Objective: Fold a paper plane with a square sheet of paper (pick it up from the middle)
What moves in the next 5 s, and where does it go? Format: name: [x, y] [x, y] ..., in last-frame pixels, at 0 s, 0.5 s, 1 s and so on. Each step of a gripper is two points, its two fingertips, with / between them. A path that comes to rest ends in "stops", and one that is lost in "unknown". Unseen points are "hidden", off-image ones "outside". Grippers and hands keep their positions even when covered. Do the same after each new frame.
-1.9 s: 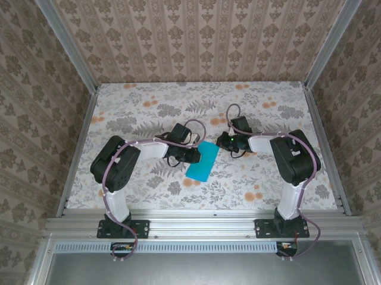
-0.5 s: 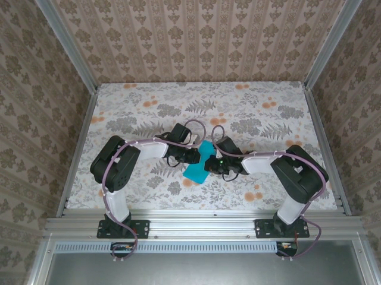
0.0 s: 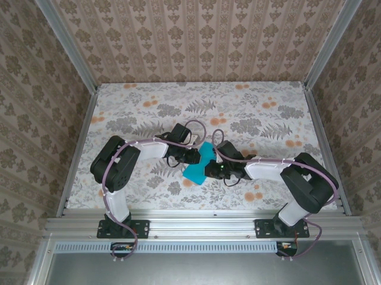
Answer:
turquoise folded paper: [201, 163] [201, 164] [202, 164] [202, 164] [201, 166] [201, 166] [200, 165] [199, 158] [199, 147] [198, 136] [197, 132]
robot's left gripper: [196, 161]/[198, 161] [196, 161]/[198, 161] [196, 162]/[198, 162] [197, 162]/[198, 162] [195, 164]/[197, 164] [195, 164]/[197, 164] [195, 164]/[198, 164] [187, 150]/[196, 150] [178, 146]/[188, 145] [176, 148]/[186, 147] [178, 148]/[182, 147]
robot's right gripper: [205, 173]/[206, 174] [196, 177]/[198, 177] [203, 188]/[205, 188] [214, 172]/[218, 174] [213, 165]/[219, 169] [206, 160]/[213, 163] [205, 160]/[208, 162] [205, 153]/[206, 153] [206, 133]/[206, 134] [205, 127]/[206, 127] [205, 126]/[205, 127]

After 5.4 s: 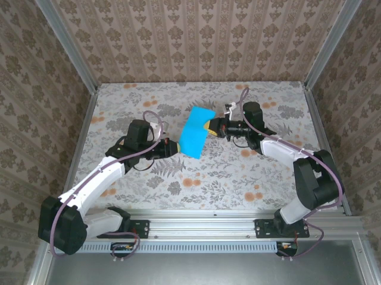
turquoise folded paper: [196, 132] [194, 146] [195, 155] [199, 159] [202, 160] [205, 160] [204, 159] stops
robot's left gripper: [179, 148]/[179, 148] [178, 162]/[178, 162] [183, 170]/[183, 170] [187, 172]/[187, 172] [191, 174]/[191, 174] [195, 172]/[195, 172] [200, 167]/[200, 167] [205, 164]/[205, 164] stops
robot's right gripper: [204, 127]/[204, 127] [200, 138]/[201, 138] [202, 149]/[203, 151] [210, 150]/[218, 153] [211, 151]/[218, 152] [208, 154]/[213, 154] stops

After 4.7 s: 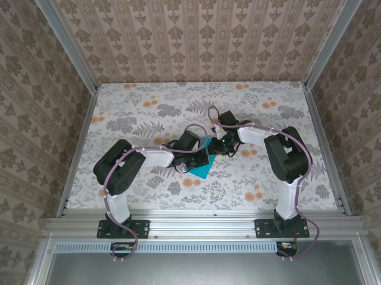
robot's left gripper: [207, 162]/[207, 162] [208, 161]/[208, 161] [208, 161]/[208, 161] [209, 161]/[209, 161] [209, 161]/[214, 159] [210, 159]/[214, 158] [210, 160]/[210, 160] [210, 160]/[210, 160] [210, 160]/[210, 160] [210, 161]/[210, 161] [211, 166]/[211, 166]
robot's right gripper: [209, 154]/[213, 154] [209, 154]/[213, 154] [209, 154]/[213, 154] [210, 153]/[214, 153] [211, 151]/[215, 151] [218, 150]/[222, 151] [217, 156]/[218, 156] [212, 158]/[212, 158] stops

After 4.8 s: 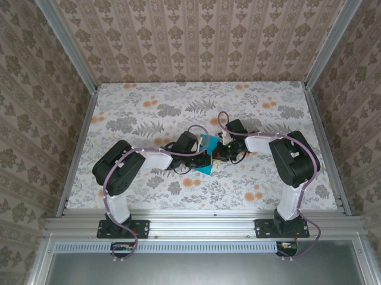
robot's left gripper: [210, 162]/[210, 162] [211, 168]/[211, 168] [210, 171]/[210, 171] [209, 176]/[209, 176] [208, 178]/[208, 178] [208, 160]/[208, 160] [207, 162]/[207, 162] [208, 162]/[208, 162] [208, 162]/[208, 162] [207, 161]/[207, 161] [205, 159]/[205, 159]
robot's right gripper: [213, 159]/[213, 159] [213, 159]/[213, 159] [213, 159]/[213, 159] [213, 159]/[213, 159] [213, 159]/[213, 159] [213, 159]/[213, 159] [213, 159]/[213, 159] [214, 159]/[216, 159] [209, 169]/[209, 169] [206, 172]/[206, 172] [206, 172]/[206, 172]

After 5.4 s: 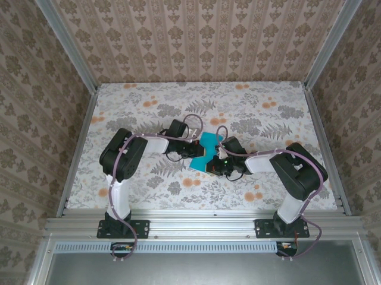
turquoise folded paper: [207, 153] [207, 153] [207, 154] [208, 155] [208, 155] [207, 155] [200, 154] [193, 151] [191, 149] [193, 145] [193, 142]
robot's left gripper: [204, 154]/[204, 154] [200, 148]/[200, 148] [198, 142]/[199, 142] [195, 148]/[201, 148] [189, 156]/[198, 156] [182, 158]/[195, 157] [184, 155]/[195, 153] [186, 148]/[195, 145] [187, 141]/[192, 137] [190, 139]/[194, 136] [191, 140]/[194, 138]
robot's right gripper: [206, 171]/[206, 171] [206, 171]/[206, 171] [206, 172]/[208, 173] [213, 158]/[218, 161] [211, 157]/[217, 159] [205, 159]/[208, 159] [201, 154]/[202, 154] [197, 147]/[197, 147] [195, 144]/[196, 144] [196, 142]/[196, 142] [197, 142]/[198, 142]

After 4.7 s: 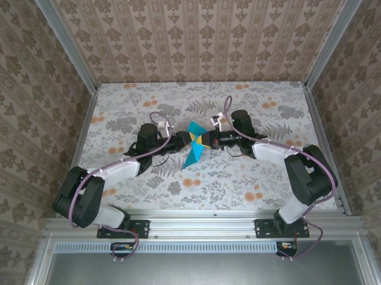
turquoise folded paper: [194, 143] [193, 141] [194, 141] [194, 140] [195, 137] [194, 135] [193, 135] [211, 142] [228, 148] [232, 156] [223, 159]
robot's left gripper: [191, 140]/[194, 137] [192, 140]/[194, 138] [193, 141]/[193, 140] [191, 140]/[192, 140] [193, 137]/[193, 137] [193, 136]/[193, 136] [190, 138]/[191, 137] [186, 141]/[190, 137] [181, 142]/[189, 138] [176, 145]/[184, 140] [175, 151]/[183, 146]
robot's right gripper: [197, 142]/[197, 142] [197, 142]/[198, 142] [197, 141]/[198, 142] [203, 142]/[206, 146] [199, 143]/[202, 150] [195, 142]/[197, 147] [196, 142]/[197, 145] [202, 146]/[202, 146] [231, 148]/[231, 148] [233, 156]/[235, 155] [207, 164]/[215, 161]

